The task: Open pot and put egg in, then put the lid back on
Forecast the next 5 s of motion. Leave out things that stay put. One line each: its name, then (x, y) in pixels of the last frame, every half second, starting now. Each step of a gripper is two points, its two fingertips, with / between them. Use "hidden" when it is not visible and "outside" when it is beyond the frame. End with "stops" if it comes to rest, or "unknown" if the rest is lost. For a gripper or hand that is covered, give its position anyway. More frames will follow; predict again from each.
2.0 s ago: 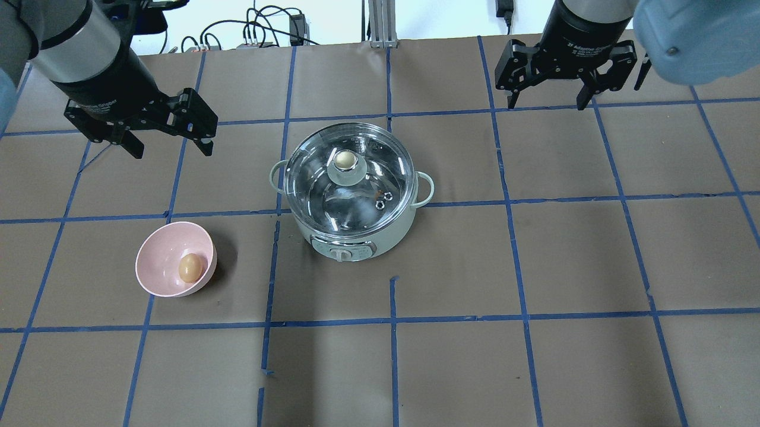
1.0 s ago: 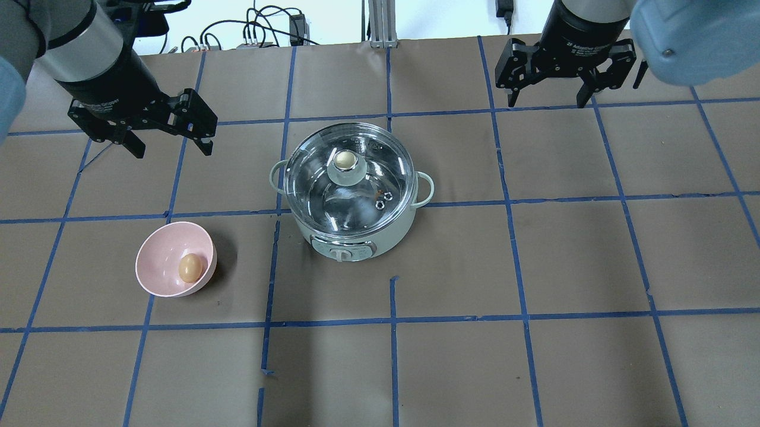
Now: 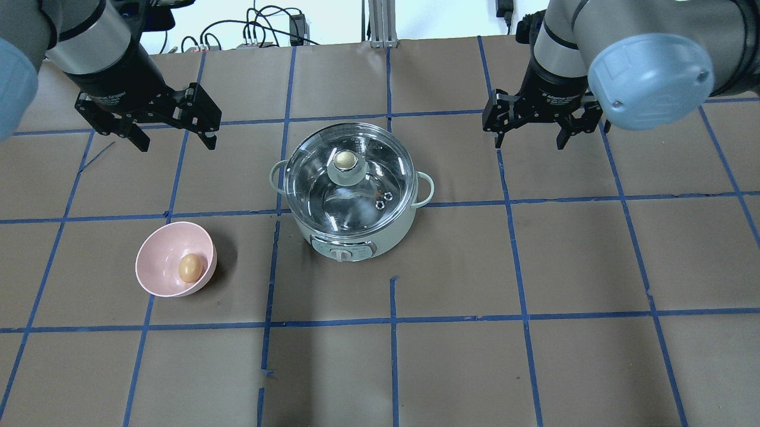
glass pot lid: (350, 179) (350, 179) (350, 179) (350, 179) (350, 179) (350, 179) (350, 179) (352, 180) (370, 163) (402, 130) (512, 101)
robot's left gripper: (150, 147)/(211, 144) (148, 146)/(209, 142) (103, 162)/(161, 157) (67, 207)/(121, 197) (87, 229)/(135, 219) (126, 249)/(170, 241) (144, 258)/(189, 252) (144, 263)/(188, 256) (147, 267)/(191, 260) (148, 268)/(192, 261) (154, 271)/(197, 264)
robot's right gripper: (499, 142)/(557, 144) (418, 91)/(470, 93) (335, 118)/(384, 123) (328, 141)/(375, 144) (334, 151)/(377, 153) (334, 155)/(374, 157) (333, 158)/(369, 161) (339, 161)/(365, 163) (338, 158)/(364, 159) (372, 111)/(399, 113) (505, 75)/(536, 75)

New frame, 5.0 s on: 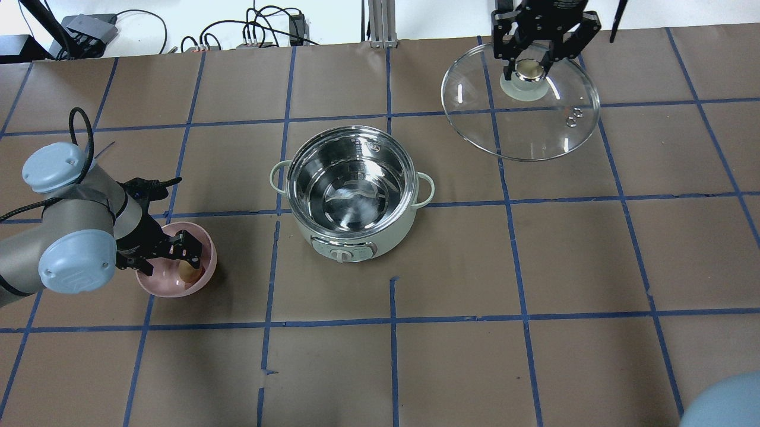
glass pot lid: (520, 100) (534, 109) (537, 120) (535, 117) (533, 114) (533, 103) (552, 101) (568, 119) (567, 123) stops
brown egg: (190, 267) (190, 267) (190, 267) (187, 268) (185, 269) (182, 267) (177, 239) (211, 199) (283, 185) (316, 189) (319, 200)
robot's left gripper: (154, 271)/(197, 264) (163, 273)/(203, 266) (168, 274)/(203, 267) (169, 275)/(204, 269) (176, 276)/(199, 272) (177, 274)/(198, 270) (165, 246)/(187, 242) (205, 189)/(228, 185) (281, 177)/(304, 173) (304, 186)/(327, 183) (288, 174)/(332, 168)
robot's right gripper: (508, 76)/(539, 76) (525, 86)/(556, 87) (527, 96)/(559, 96) (526, 97)/(557, 97) (523, 93)/(554, 93) (523, 78)/(555, 79) (544, 73)/(579, 73) (557, 93)/(594, 92) (555, 96)/(591, 96) stops

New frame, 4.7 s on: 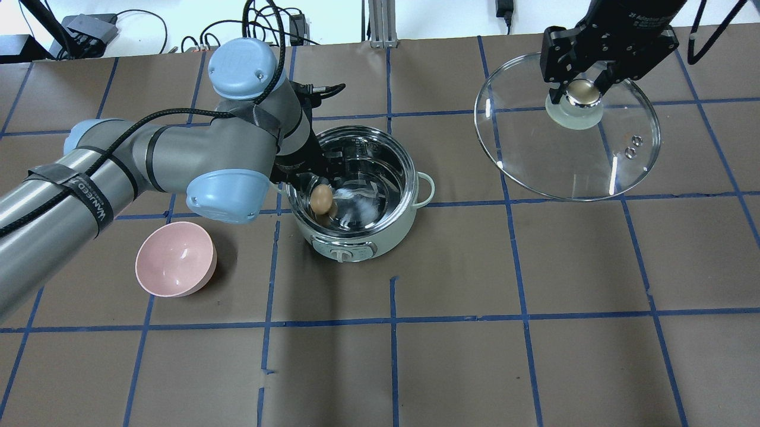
glass pot lid: (568, 126) (567, 126) (546, 126) (472, 126) (399, 126) (378, 141) (359, 157) (347, 169) (349, 173) (350, 177) (350, 179)
robot's left gripper: (302, 184)/(329, 181) (259, 168)/(308, 161) (175, 174)/(232, 168) (115, 149)/(182, 141) (130, 158)/(195, 151) (141, 153)/(204, 145) (139, 149)/(202, 141) (129, 152)/(194, 146) stops
robot's right gripper: (554, 99)/(591, 98) (554, 99)/(591, 98) (551, 97)/(588, 96) (479, 84)/(512, 82) (387, 101)/(416, 101) (346, 126)/(372, 127) (339, 140)/(365, 140) (335, 148)/(361, 148) (340, 157)/(366, 156) stops

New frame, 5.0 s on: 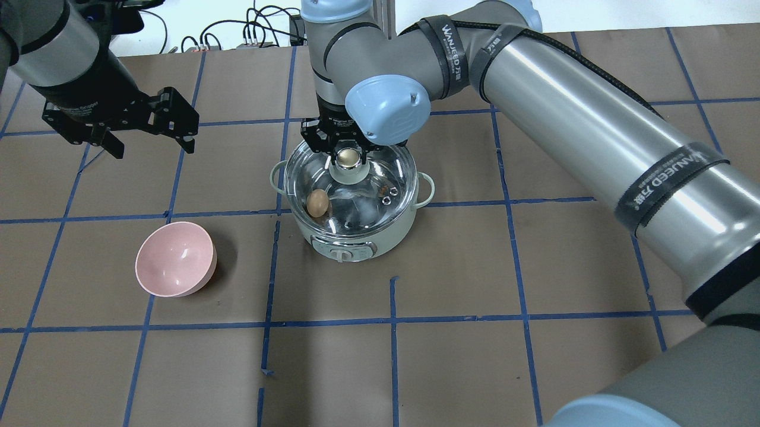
robot's right gripper: (338, 159)/(364, 159) (337, 161)/(362, 161) (337, 162)/(363, 161) (337, 164)/(364, 164) (331, 165)/(371, 165) (327, 147)/(374, 149) (400, 110)/(461, 118) (501, 111)/(570, 117) (502, 110)/(570, 116) stops

